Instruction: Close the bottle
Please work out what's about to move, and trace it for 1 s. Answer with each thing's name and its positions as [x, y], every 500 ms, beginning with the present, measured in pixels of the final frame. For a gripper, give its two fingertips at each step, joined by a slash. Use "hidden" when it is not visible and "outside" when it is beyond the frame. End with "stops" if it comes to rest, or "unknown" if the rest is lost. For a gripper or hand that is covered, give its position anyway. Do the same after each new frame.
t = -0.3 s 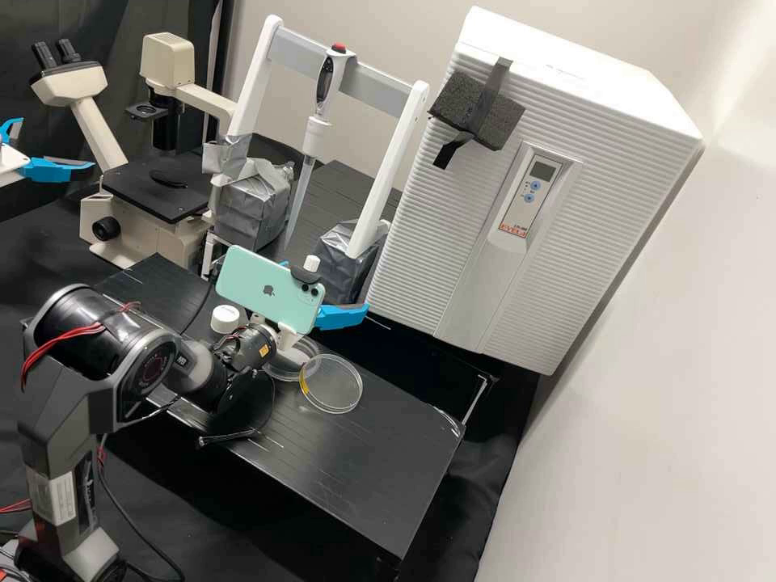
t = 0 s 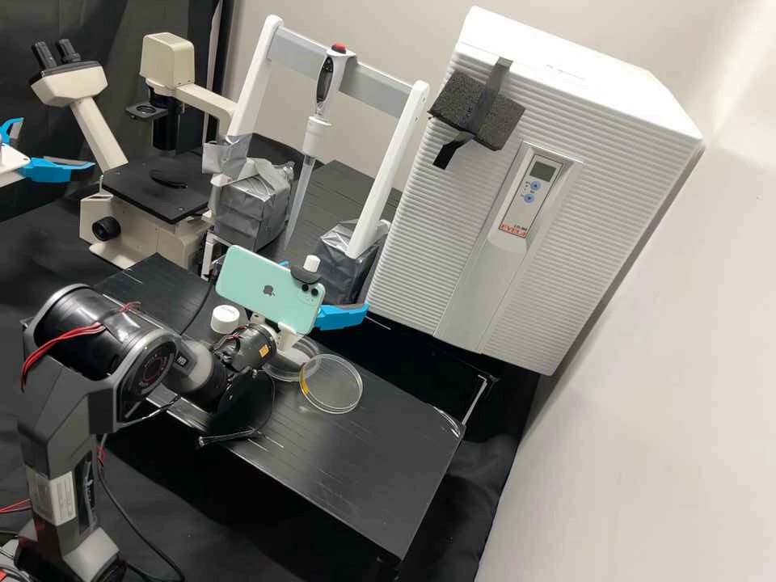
robot's left gripper: [90, 168]/[4, 126] [67, 186]/[7, 138] [39, 243]/[3, 190]

